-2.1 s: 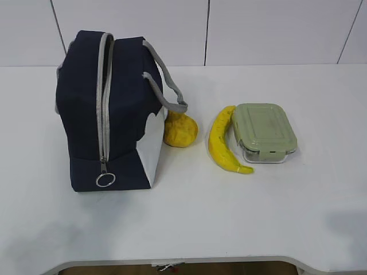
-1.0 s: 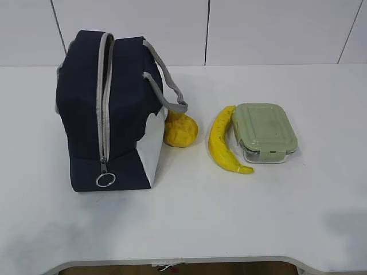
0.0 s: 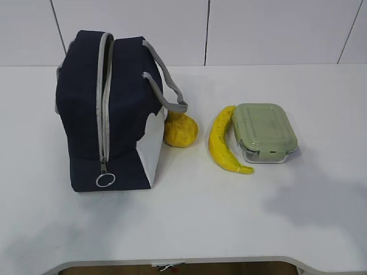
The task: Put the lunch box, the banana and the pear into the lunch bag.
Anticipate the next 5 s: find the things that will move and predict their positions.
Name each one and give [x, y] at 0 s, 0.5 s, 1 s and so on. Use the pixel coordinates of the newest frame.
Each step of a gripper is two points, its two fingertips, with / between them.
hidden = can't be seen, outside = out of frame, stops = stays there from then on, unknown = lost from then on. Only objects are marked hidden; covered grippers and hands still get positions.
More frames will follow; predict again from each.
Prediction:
robot's right gripper: outside [342, 145]/[357, 144] [303, 87]/[314, 92] [293, 96]/[303, 104] [305, 113]/[316, 120] [300, 104]/[319, 120] [295, 93]/[313, 106] [288, 112]/[304, 122] [282, 123]/[298, 134] [279, 123]/[294, 134] [278, 118]/[294, 128]

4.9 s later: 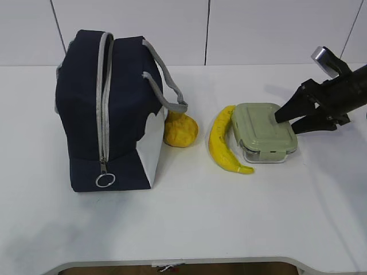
green-lidded lunch box: [264, 132] [263, 132] [261, 132] [260, 129] [261, 119] [263, 110] [261, 79] [251, 39] [196, 34] [153, 37] [137, 37]
robot's left gripper: outside outside outside outside outside outside outside outside [1, 75]/[19, 71] [54, 85]/[69, 80] [72, 80]/[72, 79]
robot's right gripper: [278, 119]/[294, 129] [273, 120]/[288, 132] [270, 126]/[283, 137] [271, 125]/[281, 135] [271, 125]/[280, 133] [272, 113]/[281, 123] [279, 67]/[288, 80] [271, 27]/[275, 45] [214, 25]/[220, 45] [174, 27]/[181, 49] [157, 28]/[166, 50]

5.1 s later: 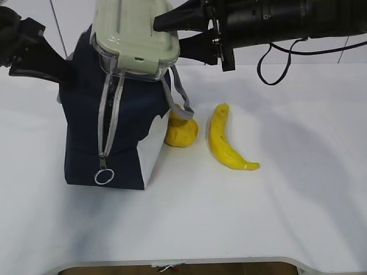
navy lunch bag: [114, 109] [112, 106] [108, 105] [107, 107] [106, 109] [106, 111] [106, 112] stops
green-lidded lunch box: [135, 37] [152, 68] [122, 70] [120, 85] [118, 100] [116, 112] [112, 118] [109, 124] [107, 125] stops
robot's left gripper: [72, 77]/[72, 77] [69, 68]/[69, 68] [70, 67]/[70, 67] [71, 66]/[71, 66] [76, 80]/[76, 80] [75, 84]/[75, 84] [75, 86]/[75, 86] [73, 88]/[73, 88] [72, 89]/[72, 89] [72, 92]/[72, 92] [72, 92]/[72, 92]
robot's right gripper: [158, 27]/[167, 48] [169, 64]/[179, 78] [134, 62]/[148, 74] [131, 94]/[144, 105] [125, 103]/[138, 113] [126, 108]/[140, 119] [118, 104]/[136, 118] [135, 78]/[151, 92] [183, 53]/[206, 57] [223, 71]/[249, 71] [215, 115]/[239, 116]

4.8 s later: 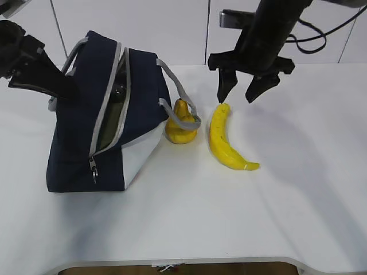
navy lunch bag: [105, 114] [105, 114] [106, 113] [106, 112] [109, 110] [115, 108] [119, 107] [117, 107] [106, 112] [96, 115] [91, 116]
green-lidded lunch box: [104, 127] [104, 127] [105, 126] [106, 126] [111, 126] [115, 126] [116, 127] [116, 127] hidden hidden hidden
yellow banana: [224, 141] [224, 141] [224, 141] [224, 132] [202, 84] [164, 84] [140, 103] [133, 105] [113, 117] [98, 120] [89, 121]
robot's left gripper: [72, 92]/[72, 92] [72, 92]/[72, 92] [73, 91]/[73, 91] [74, 90]/[74, 90] [76, 89]/[76, 89] [89, 74]/[89, 74] [91, 71]/[91, 71] [91, 71]/[91, 71] [78, 85]/[78, 85] [44, 95]/[44, 95] [33, 103]/[33, 103]
robot's right gripper: [221, 98]/[246, 99] [212, 126]/[236, 128] [208, 131]/[230, 133] [211, 136]/[224, 137] [202, 78]/[216, 80] [149, 61]/[162, 68] [119, 88]/[133, 95] [109, 82]/[136, 95] [132, 49]/[157, 63] [194, 49]/[219, 47] [195, 91]/[218, 87]

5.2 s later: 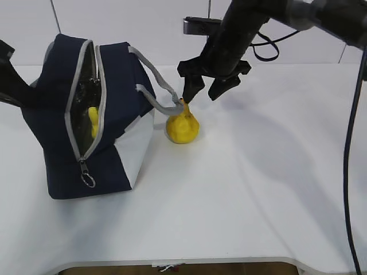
navy lunch bag: [91, 116] [91, 116] [91, 116] [91, 116] [91, 116] [91, 116] [92, 116] [99, 110] stops
yellow banana: [89, 121] [89, 121] [89, 121] [89, 121] [89, 121] [89, 121] [91, 121] [105, 115] [107, 114] stops
yellow pear: [182, 124] [182, 124] [182, 124] [182, 124] [185, 118] [185, 102] [139, 48] [118, 55] [97, 96] hidden hidden
robot's left gripper: [33, 103]/[33, 103] [33, 104]/[33, 104] [33, 105]/[33, 105] [33, 105]/[33, 105] [33, 105]/[33, 105] [33, 106]/[33, 106] [38, 101]/[38, 101] [56, 82]/[56, 82] [55, 78]/[55, 78] [54, 78]/[54, 78] [52, 81]/[52, 81]
robot's right gripper: [188, 97]/[211, 95] [176, 96]/[198, 96] [172, 96]/[193, 94] [173, 106]/[193, 104] [178, 108]/[189, 107] [186, 87]/[195, 86] [143, 3]/[154, 7] [127, 25]/[138, 31] [96, 48]/[121, 58] [130, 44]/[158, 46] [141, 63]/[167, 63]

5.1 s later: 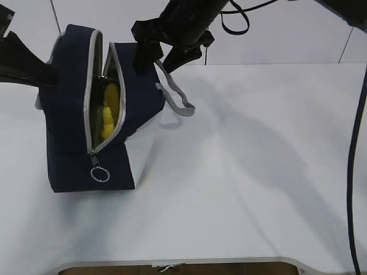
navy lunch bag: [99, 109] [101, 109] [127, 112] [160, 114] [188, 116] stops
yellow banana: [110, 112] [110, 112] [135, 116] [167, 121] [194, 125] hidden hidden hidden hidden hidden hidden
robot's left gripper: [52, 81]/[52, 81] [52, 82]/[52, 82] [97, 80]/[97, 80] [141, 95]/[141, 95] [146, 100]/[152, 95] [131, 88]/[144, 79] [74, 80]/[92, 79] [48, 66]/[66, 67] [41, 61]/[60, 62] [43, 62]/[61, 62] [49, 61]/[66, 60]
robot's right gripper: [140, 67]/[166, 67] [156, 88]/[157, 87] [189, 51]/[189, 51] [215, 57]/[215, 57] [199, 57]/[227, 47] [197, 6]/[228, 2] outside [230, 25]/[259, 22] [254, 97]/[276, 91] [260, 154]/[280, 141] [246, 171]/[265, 158]

